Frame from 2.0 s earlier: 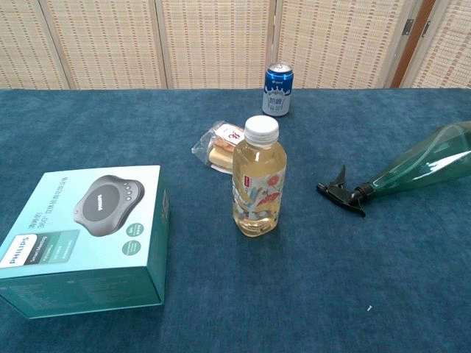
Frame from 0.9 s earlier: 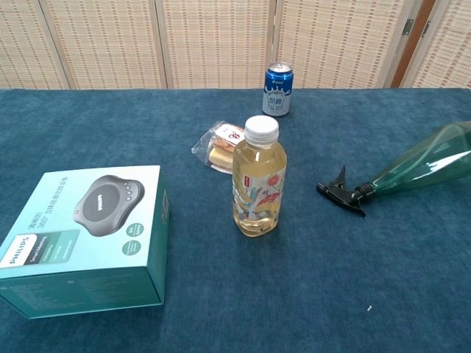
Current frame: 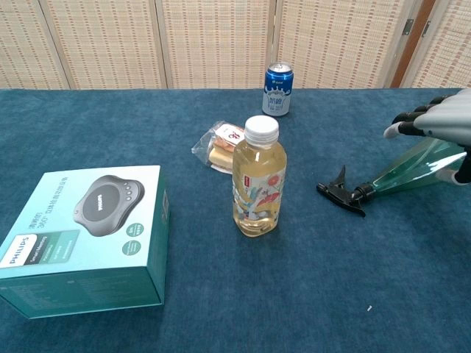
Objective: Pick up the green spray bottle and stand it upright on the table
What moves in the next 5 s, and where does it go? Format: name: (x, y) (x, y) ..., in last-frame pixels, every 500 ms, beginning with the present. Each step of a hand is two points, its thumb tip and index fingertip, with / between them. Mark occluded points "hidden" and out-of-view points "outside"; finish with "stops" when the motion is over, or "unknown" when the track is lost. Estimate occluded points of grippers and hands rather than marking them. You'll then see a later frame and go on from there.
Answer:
green spray bottle: (417, 166) (417, 166) (417, 166) (417, 166) (417, 167) (417, 168) (414, 176) (411, 158) (418, 118) (431, 85) (442, 80)
right robot hand: (439, 174)/(386, 134) (408, 189)/(360, 152) (403, 199)/(358, 164) (395, 196)/(359, 169) (392, 194)/(364, 175) (392, 196)/(365, 176) (388, 195)/(364, 176) (384, 172)/(361, 146) (395, 121)/(379, 85) (417, 70)/(410, 26) (445, 42)/(416, 11)

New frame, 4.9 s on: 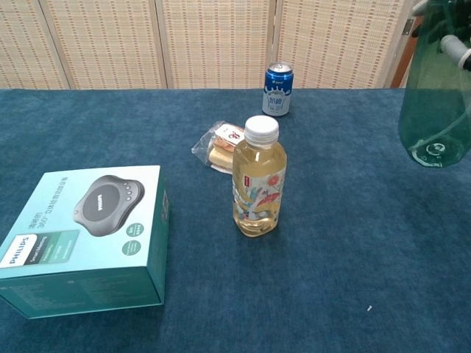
green spray bottle: (440, 76) (449, 98) (452, 120) (449, 133) (448, 135) (449, 138) (450, 139) (450, 141) (452, 143) (452, 144) (450, 138)

